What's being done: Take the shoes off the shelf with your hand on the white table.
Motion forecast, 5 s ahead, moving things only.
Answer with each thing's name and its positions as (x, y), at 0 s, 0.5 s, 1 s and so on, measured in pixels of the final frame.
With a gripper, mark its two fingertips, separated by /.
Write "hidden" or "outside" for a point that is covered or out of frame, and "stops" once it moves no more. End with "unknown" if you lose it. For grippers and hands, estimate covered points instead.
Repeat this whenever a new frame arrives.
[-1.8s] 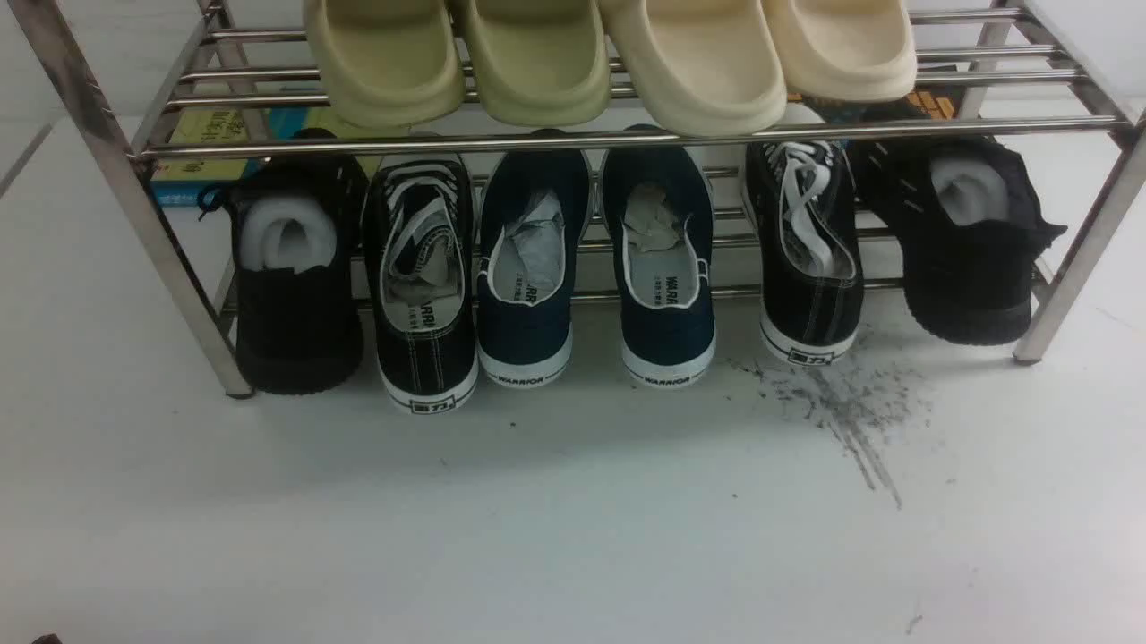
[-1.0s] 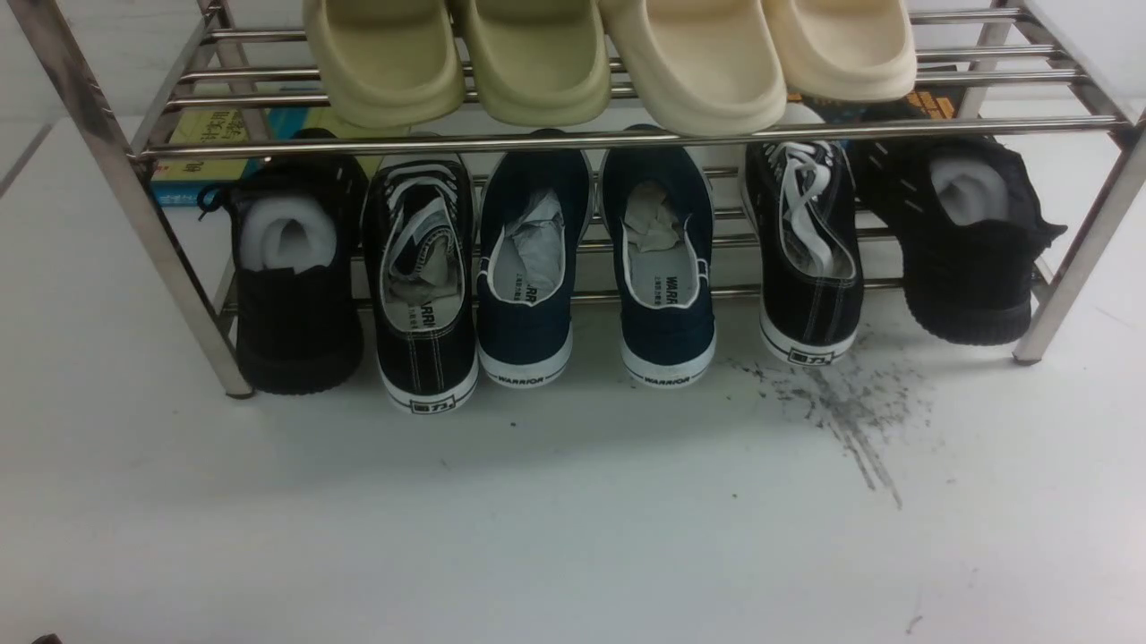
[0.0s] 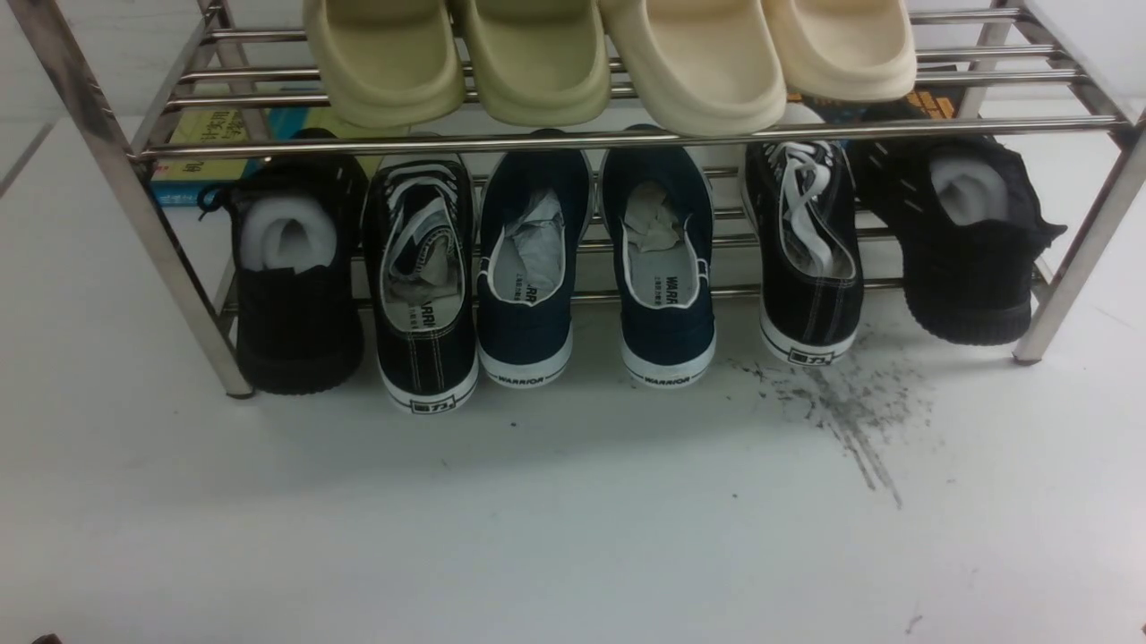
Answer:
navy slip-on shoe: (661, 258) (661, 258) (661, 258) (661, 258) (661, 258) (661, 258) (661, 258) (662, 258) (709, 256) (745, 355) (807, 501)
robot's right gripper: outside (1105, 606)/(1108, 627) outside (1077, 539)/(1080, 539) (789, 389)/(801, 386) (620, 300)/(677, 280) (599, 278)/(655, 259) (605, 294)/(641, 283) (673, 256)/(679, 255) (706, 295)/(713, 293) (757, 560)/(765, 557)

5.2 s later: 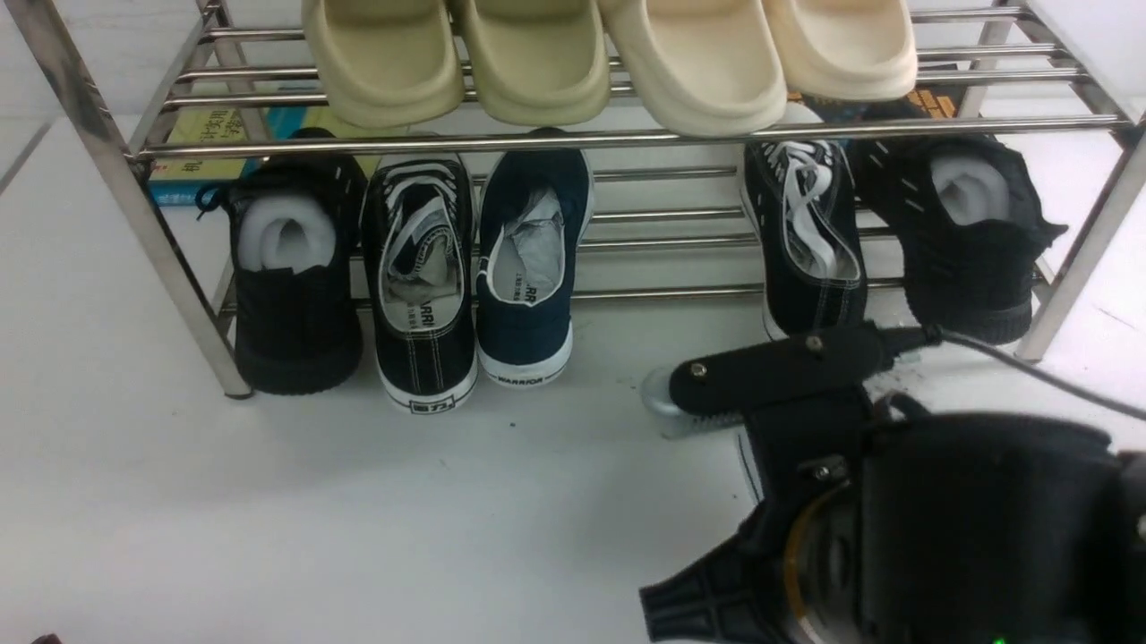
navy slip-on shoe: (842, 555) (836, 569) (831, 583) (812, 585) (754, 534) (746, 530) stops
robot's left gripper: outside outside outside outside outside outside outside outside outside outside/(70, 639) (89, 618)/(97, 589)
robot's right gripper: (763, 574)/(771, 573) (710, 576)/(717, 575) (754, 555)/(764, 553) outside (715, 638)/(723, 634) (698, 625)/(709, 623) (694, 613)/(718, 609) (648, 530)/(743, 499) outside outside outside

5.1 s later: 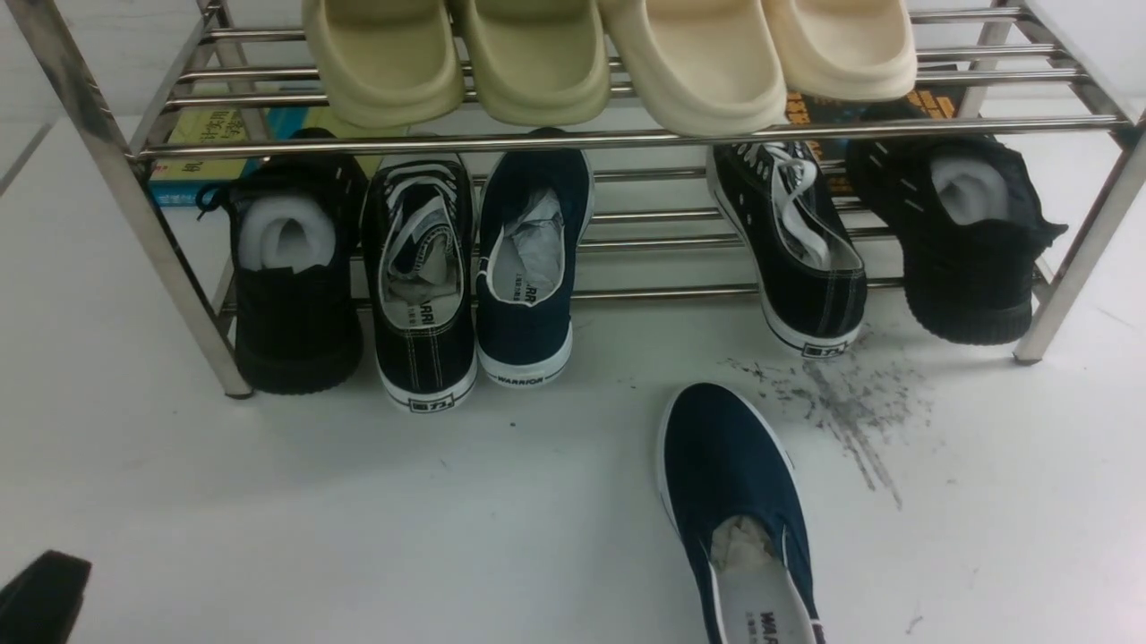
navy slip-on shoe: (532, 258) (532, 258) (532, 258) (532, 258) (532, 258) (532, 258) (533, 262) (547, 320) (634, 446) (579, 523) (571, 534)
robot's left gripper: (70, 596)/(77, 567) outside (216, 408)/(216, 408) (436, 310)/(464, 308) (512, 246)/(581, 252) (531, 268)/(592, 277) (547, 292)/(572, 295) (592, 346)/(597, 346) (701, 399)/(708, 400) (646, 573)/(653, 573) (641, 601)/(648, 600)

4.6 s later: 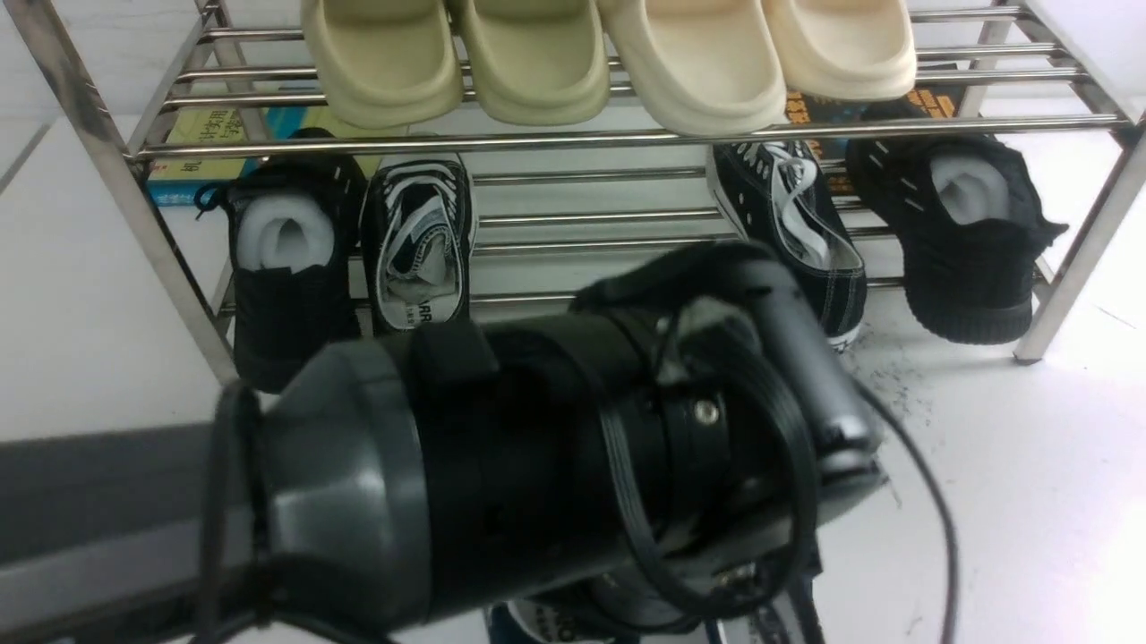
navy slip-on shoe: (561, 535) (574, 534) (587, 533) stops
robot's left gripper: (620, 585)/(626, 584) (651, 600)/(659, 599) (655, 587)/(668, 587) (612, 580)/(665, 584) (596, 449)/(640, 454) (568, 372)/(569, 372) (559, 353)/(559, 353) (555, 348)/(560, 349) (526, 289)/(533, 290) (490, 207)/(498, 210) (490, 207)/(498, 210)
robot's right gripper: outside outside outside outside outside (1095, 617)/(1095, 617) (1082, 618)/(1082, 617) (1076, 621)/(1076, 618) (1123, 492)/(1124, 490) outside outside

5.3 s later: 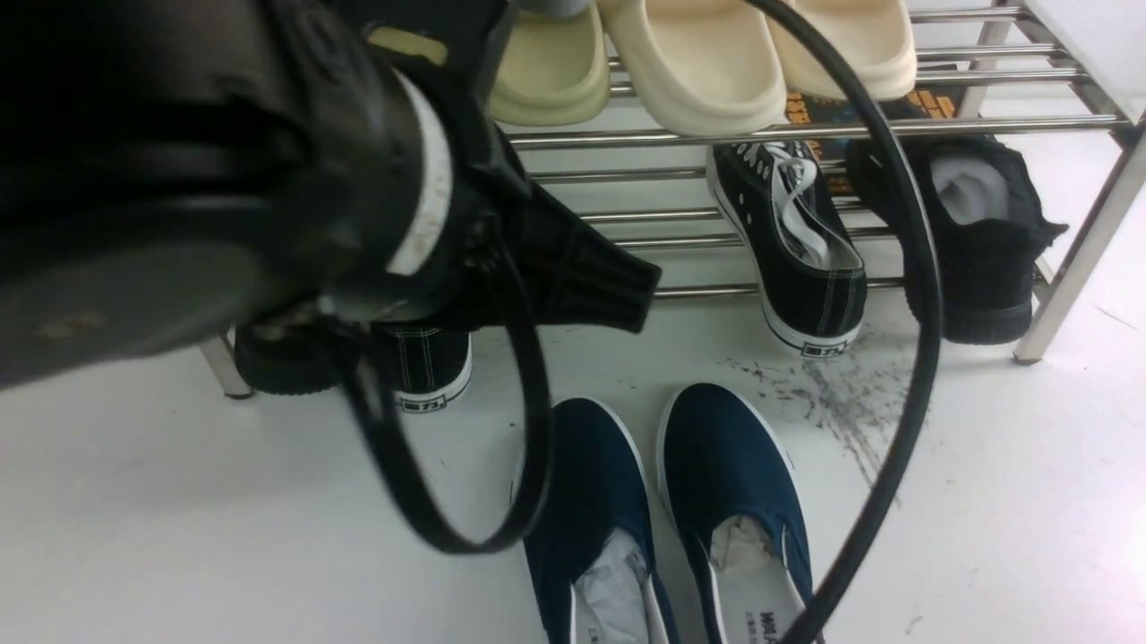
robot's left gripper: (486, 235)/(491, 237) (387, 180)/(391, 180) (390, 257)/(394, 258) (389, 265)/(394, 266) (388, 263)/(393, 264) (386, 267)/(390, 268) (377, 266)/(385, 267) (383, 278)/(392, 280) (312, 299)/(322, 301) (498, 551)/(505, 555) (591, 604)/(600, 611)

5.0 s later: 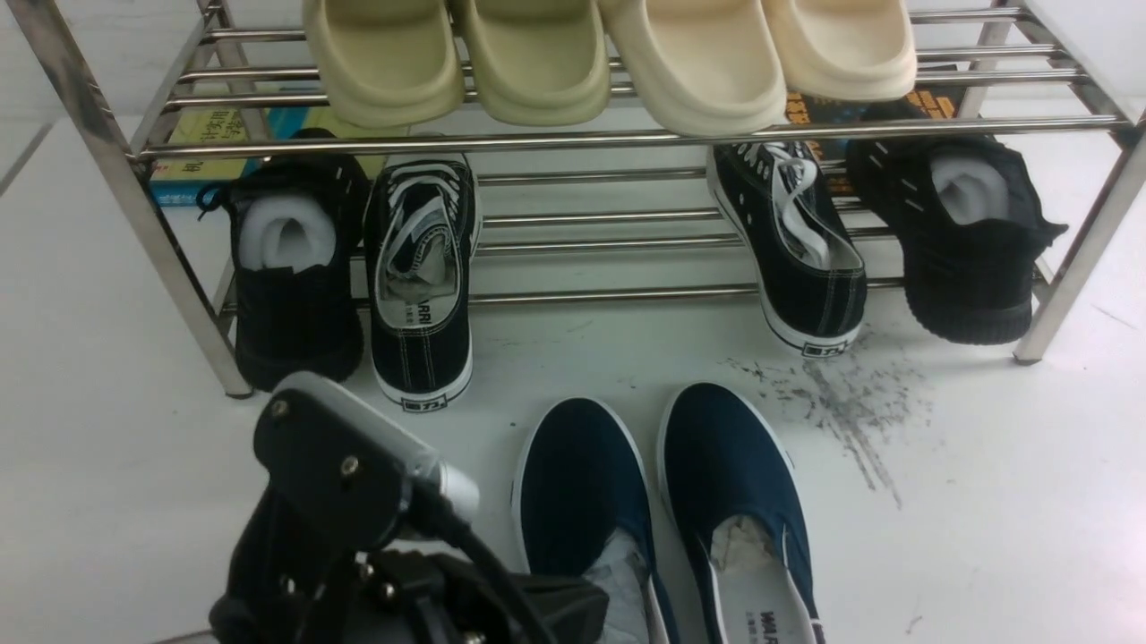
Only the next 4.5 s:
robot's left gripper: (591, 604)/(600, 611) (407, 637)/(416, 642) outside outside outside stops

